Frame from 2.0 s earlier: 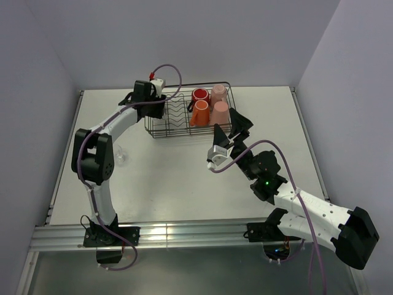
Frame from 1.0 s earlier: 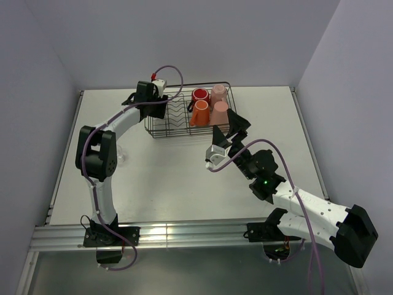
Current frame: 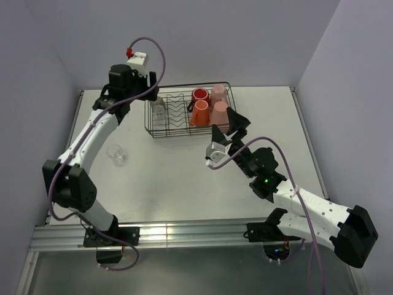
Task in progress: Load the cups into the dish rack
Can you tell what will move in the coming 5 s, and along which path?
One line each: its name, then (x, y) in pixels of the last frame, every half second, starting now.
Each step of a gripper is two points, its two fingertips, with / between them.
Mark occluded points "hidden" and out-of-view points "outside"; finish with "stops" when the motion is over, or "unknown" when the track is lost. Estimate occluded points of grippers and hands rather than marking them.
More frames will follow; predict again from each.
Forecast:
clear glass cup: (117, 155) (117, 155) hidden (117, 155) (117, 154) (130, 143) (146, 135) (154, 134) stops
robot's left gripper: (141, 86)/(158, 89) (111, 132)/(125, 138) (116, 153)/(124, 159) (119, 153)/(123, 157) (120, 154)/(120, 154) (130, 126)/(130, 126) (149, 141)/(149, 141) (156, 139)/(156, 139) stops
robot's right gripper: (213, 124)/(227, 107) (214, 113)/(230, 94) (204, 120)/(219, 101) (203, 123)/(217, 105) (195, 121)/(210, 106) (193, 95)/(210, 85) (182, 103)/(195, 100) (162, 118)/(170, 120) (157, 124)/(164, 128) (156, 128)/(161, 132) (155, 129)/(159, 133)

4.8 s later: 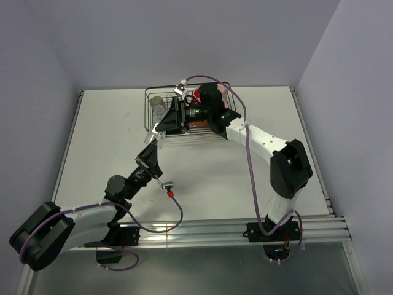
clear glass cup: (154, 136) (156, 136) (160, 134) (170, 104) (169, 95) (161, 103) (158, 111) (159, 117) (160, 121) stops
robot's left gripper: (157, 140)/(157, 140) (158, 140)/(158, 140) (156, 139)/(157, 141) (123, 126)/(138, 131) (93, 100)/(123, 109) (89, 116)/(112, 109) (87, 116)/(108, 106) (87, 116)/(108, 107) (89, 118)/(110, 108) stops
robot's right gripper: (155, 130)/(159, 133) (154, 128)/(159, 133) (159, 124)/(163, 128) (173, 93)/(180, 93) (170, 86)/(179, 83) (152, 97)/(161, 92) (153, 106)/(162, 101) (154, 114)/(163, 110) (154, 118)/(163, 114) (156, 123)/(165, 119) (153, 123)/(165, 118)

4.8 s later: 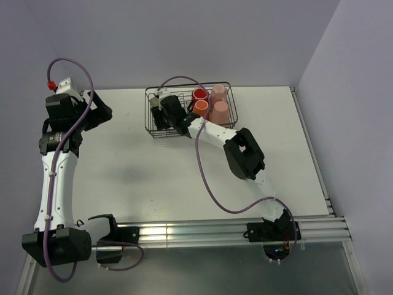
robot's left gripper: (89, 119)/(110, 110) (90, 120)/(110, 111) (91, 120)/(112, 112) (101, 121)/(121, 117) (143, 104)/(146, 104) (154, 112)/(155, 112) (155, 116)/(156, 116) (157, 118)/(158, 119) (155, 125)/(156, 125) (155, 121)/(157, 121) (141, 95)/(160, 102)
robot's right gripper: (156, 123)/(166, 119) (152, 123)/(166, 116) (151, 121)/(167, 113) (164, 90)/(184, 81) (202, 96)/(221, 92) (213, 89)/(233, 87) (212, 90)/(231, 88) (212, 92)/(230, 90) (212, 92)/(230, 90) (211, 93)/(230, 91) (217, 92)/(236, 90)

